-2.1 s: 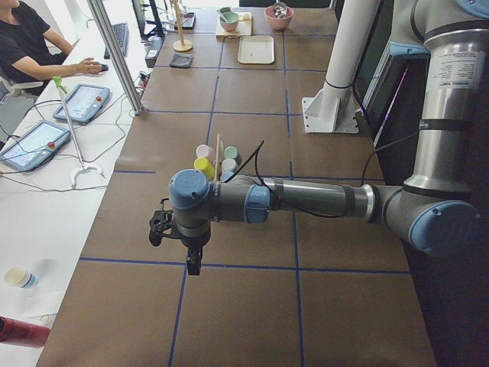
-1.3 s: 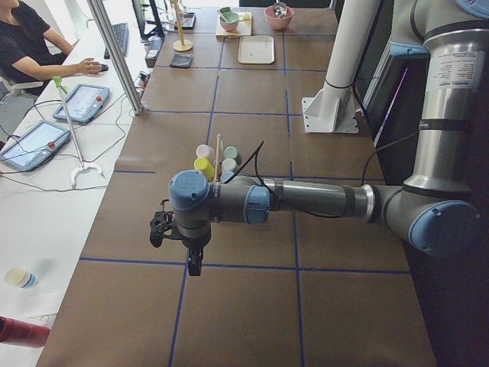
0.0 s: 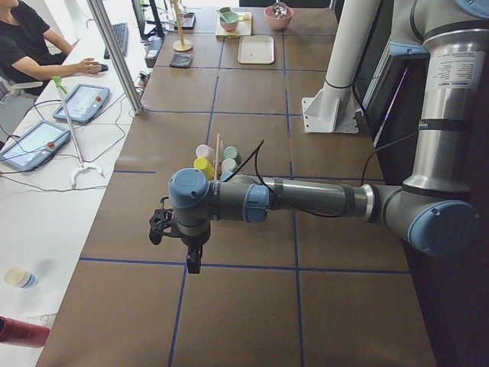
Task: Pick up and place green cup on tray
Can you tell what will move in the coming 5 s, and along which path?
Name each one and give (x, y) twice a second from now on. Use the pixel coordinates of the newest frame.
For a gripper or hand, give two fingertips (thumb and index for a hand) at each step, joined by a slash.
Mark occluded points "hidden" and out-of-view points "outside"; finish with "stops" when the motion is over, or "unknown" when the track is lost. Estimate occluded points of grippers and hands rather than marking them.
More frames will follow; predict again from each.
hand in image (person's right) on the left: (93, 59)/(102, 64) (93, 59)/(102, 64) (93, 59)/(102, 64) (90, 56)/(97, 60) (78, 47)/(84, 48) (52, 26)/(57, 24) (28, 7)/(32, 2) (25, 7)/(30, 2) stops
robot's right gripper: (245, 1)/outside (243, 6)/(243, 1) (245, 16)/(246, 11) (251, 25)/(252, 21) (255, 34)/(256, 29) (258, 42)/(259, 37) (260, 45)/(261, 39) stops

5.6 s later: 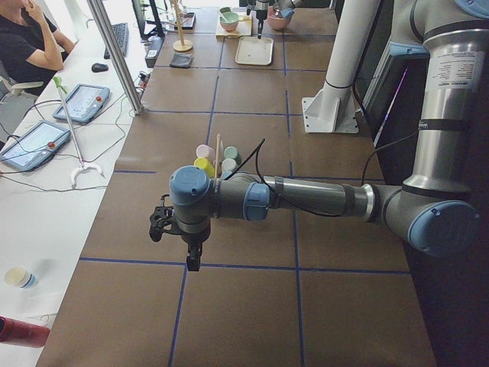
cream rectangular tray: (254, 50) (254, 51) (249, 51) (242, 52) (235, 53) (234, 72) (233, 91) (241, 100) (246, 107) (246, 112) (246, 116)
robot's left gripper: (196, 266)/(200, 238) (196, 266)/(200, 237) (197, 266)/(200, 237) (197, 266)/(200, 237) (196, 265)/(200, 237) (195, 264)/(199, 236) (194, 264)/(198, 235) (194, 265)/(199, 236) (194, 265)/(199, 236) (194, 264)/(198, 235) (191, 241)/(197, 213)
robot's right gripper: (261, 42)/(261, 41) (261, 41)/(261, 41) (260, 38)/(260, 38) (253, 37)/(253, 37) (242, 49)/(242, 49) (240, 63)/(240, 63) (244, 79)/(244, 79) (252, 87)/(252, 87) (253, 91)/(253, 91) (251, 91)/(251, 89) (242, 79)/(244, 74)

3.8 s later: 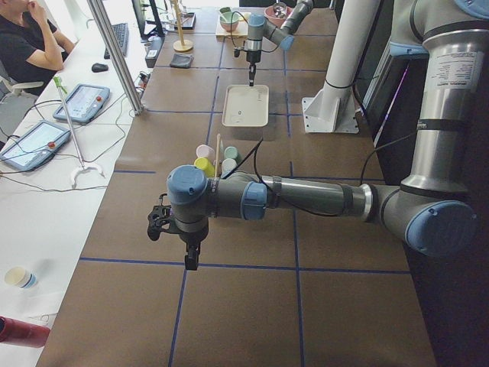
cream rectangular tray: (246, 106) (246, 110) (246, 115) stops
hand in image (person's right) on the left: (29, 7)/(31, 2) (29, 7)/(31, 2) (29, 7)/(31, 2) (26, 8)/(29, 3) (23, 10)/(27, 4) (20, 12)/(24, 5) stops
robot's left gripper: (195, 265)/(199, 237) (194, 264)/(198, 236) (192, 255)/(197, 227) (191, 212)/(199, 186) (198, 178)/(213, 161) (214, 144)/(231, 136) (221, 132)/(240, 136) (231, 125)/(250, 137) (239, 122)/(256, 136) (241, 129)/(256, 143) (238, 138)/(251, 152)
robot's right gripper: (253, 90)/(253, 90) (252, 92)/(252, 91) (246, 85)/(247, 81) (238, 67)/(241, 62) (239, 52)/(241, 45) (241, 43)/(241, 36) stops

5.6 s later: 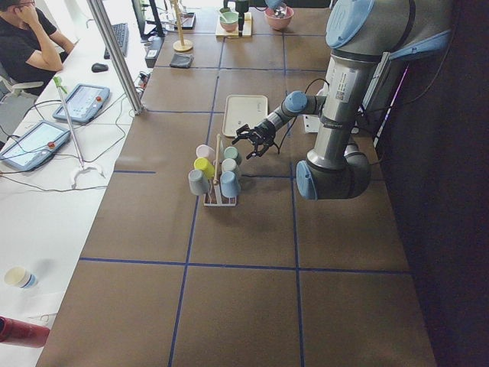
robot's left gripper: (233, 145)/(246, 158) (228, 149)/(241, 163) (225, 151)/(239, 165) (222, 152)/(236, 165) (220, 152)/(233, 166) (220, 154)/(230, 165) (221, 153)/(230, 162) (221, 152)/(230, 161) (224, 152)/(233, 161) stops

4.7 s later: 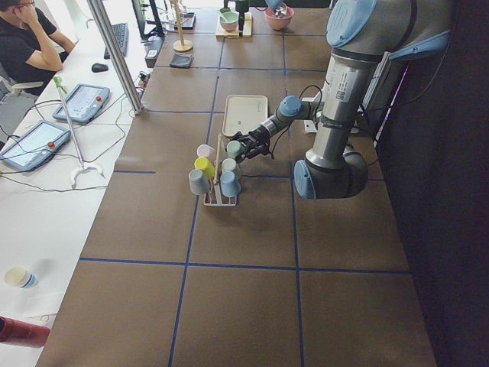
pale green cup: (235, 151) (234, 149) (232, 146) (230, 142) (227, 138) (223, 124) (224, 112) (228, 101) (229, 99) stops
robot's left gripper: (226, 152)/(235, 160) (225, 150)/(234, 158) (224, 146)/(233, 155) (219, 143)/(229, 152) (218, 138)/(227, 146) (212, 126)/(222, 135) (211, 103)/(221, 116) (217, 99)/(228, 112) (221, 96)/(231, 103) (220, 98)/(229, 99) (225, 101)/(233, 98)

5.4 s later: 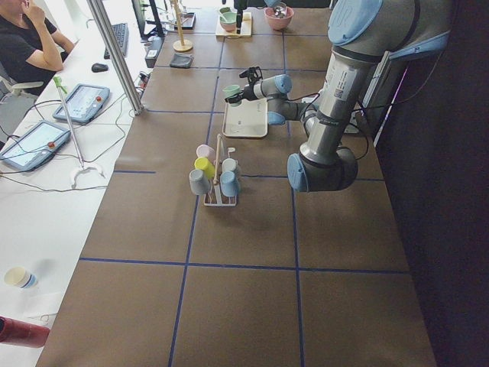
pale green cup: (232, 95) (235, 98) (236, 100) (237, 101) (237, 103) (238, 105) stops
hand in image (person's right) on the left: (22, 7)/(26, 2) (21, 7)/(26, 2) (22, 7)/(27, 2) (26, 6)/(29, 1) (29, 6)/(30, 1) (31, 7)/(32, 2) (33, 7)/(33, 2) (32, 7)/(32, 2) (30, 6)/(30, 1) stops
robot's left gripper: (226, 101)/(234, 96) (230, 105)/(237, 100) (230, 105)/(238, 100) (231, 107)/(238, 101) (231, 107)/(238, 102) (231, 107)/(239, 101) (231, 107)/(241, 99) (232, 97)/(242, 89) (224, 81)/(235, 74) (208, 76)/(221, 69) (186, 91)/(199, 80)

